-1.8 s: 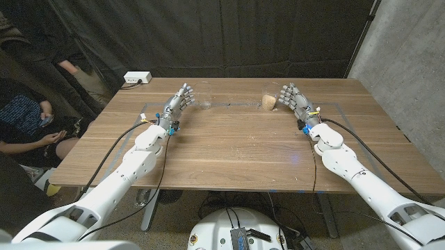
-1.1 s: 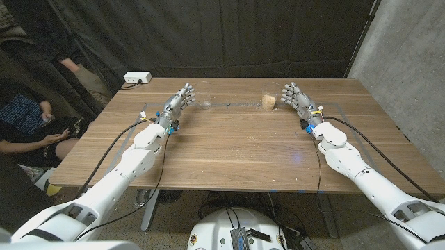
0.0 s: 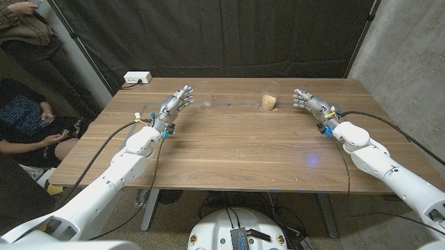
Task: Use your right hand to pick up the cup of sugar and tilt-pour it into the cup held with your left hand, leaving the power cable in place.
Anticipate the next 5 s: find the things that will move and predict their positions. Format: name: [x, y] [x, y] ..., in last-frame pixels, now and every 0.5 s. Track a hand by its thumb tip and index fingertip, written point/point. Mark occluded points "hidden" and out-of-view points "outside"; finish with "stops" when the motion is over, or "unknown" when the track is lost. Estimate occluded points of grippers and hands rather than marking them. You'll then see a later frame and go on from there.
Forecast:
right robot hand: [297, 90]/[294, 90] [302, 91]/[302, 89] [306, 92]/[310, 88] [306, 96]/[312, 88] [304, 98]/[313, 90] [300, 101]/[309, 91] [295, 102]/[303, 92] [292, 101]/[299, 91] [288, 100]/[295, 91] [284, 99]/[291, 90] [280, 99]/[288, 90]

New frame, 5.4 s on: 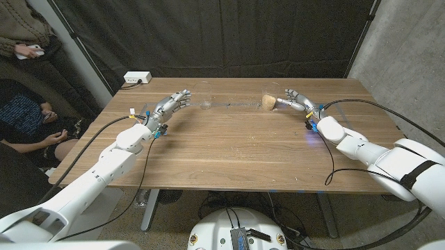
right robot hand: [277, 99]/[286, 90] [275, 97]/[284, 87] [271, 96]/[280, 86] [265, 97]/[275, 88] [262, 97]/[272, 89] stops

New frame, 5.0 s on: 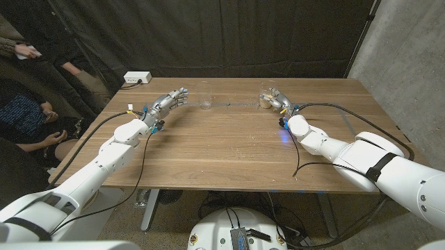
clear cup of sugar: [268, 94] [268, 94] [268, 94] [270, 96] [273, 92] [275, 88] [278, 85] stops
left robot hand: [183, 88]/[187, 90] [183, 88]/[188, 89] [184, 87]/[188, 89] [186, 88]/[190, 90] [188, 91]/[191, 90] [190, 93]/[192, 91] [192, 95]/[193, 92] [189, 97]/[188, 94] [184, 101]/[183, 98] [177, 104]/[177, 100] [172, 104]/[170, 99]
right robot hand: [260, 95]/[269, 89] [261, 95]/[268, 89] [262, 95]/[267, 88] [264, 97]/[268, 89] [266, 94]/[270, 86] [268, 92]/[273, 82] [270, 89]/[275, 79] stops

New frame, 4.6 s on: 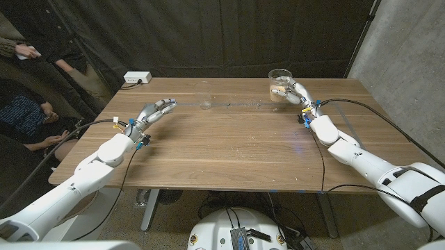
left robot hand: [176, 104]/[175, 100] [171, 104]/[168, 99] [169, 103]/[166, 98] [172, 99]/[170, 92] [170, 103]/[167, 99] [168, 106]/[164, 102] [169, 105]/[165, 101] [172, 103]/[168, 99] [174, 101]/[169, 96] stops

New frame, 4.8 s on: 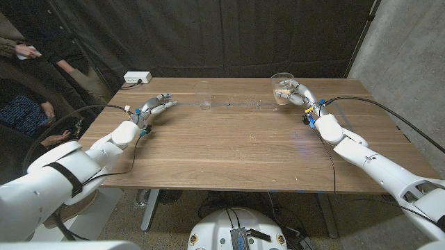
clear cup of sugar: [282, 88] [283, 88] [283, 88] [283, 88] [285, 87] [289, 87] [293, 88] [296, 89] [301, 90] stops
left robot hand: [177, 101]/[171, 94] [180, 102]/[173, 95] [183, 102]/[174, 95] [186, 103]/[177, 95] [194, 101]/[184, 93] [198, 101]/[188, 90] [202, 101]/[192, 91] [206, 101]/[197, 92] [211, 98]/[201, 90] stops
right robot hand: [275, 93]/[280, 83] [276, 93]/[280, 83] [276, 93]/[280, 83] [277, 92]/[281, 83] [280, 92]/[283, 82] [283, 92]/[286, 82] [286, 92]/[290, 83] [290, 93]/[294, 83] [295, 94]/[298, 84] [296, 95]/[300, 85] [298, 97]/[301, 86]

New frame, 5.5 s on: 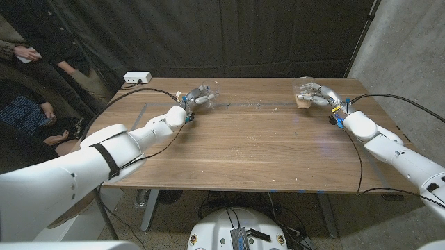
clear cup of sugar: [304, 92] [304, 93] [303, 93] [302, 92] [303, 89] [304, 85] [305, 80] [304, 77] [305, 76] [307, 74] [310, 67]
empty clear plastic cup: [210, 94] [212, 93] [210, 94] [209, 94] [209, 90] [209, 86] [209, 79] [208, 77] [210, 77] [212, 78] [214, 79]
left robot hand: [216, 95]/[208, 87] [218, 94]/[211, 85] [216, 96]/[209, 87] [215, 95]/[208, 87] [215, 91]/[207, 83] [216, 87]/[207, 80] [216, 80]/[208, 73] [215, 78]/[210, 69] [217, 78]/[211, 70] [219, 78]/[213, 71] [221, 79]/[214, 71]
right robot hand: [298, 97]/[301, 87] [298, 97]/[301, 87] [296, 97]/[299, 88] [296, 96]/[299, 87] [297, 92]/[300, 83] [298, 88]/[302, 80] [298, 83]/[302, 75] [297, 80]/[301, 72] [297, 78]/[302, 71] [300, 76]/[305, 69] [303, 69]/[307, 62]

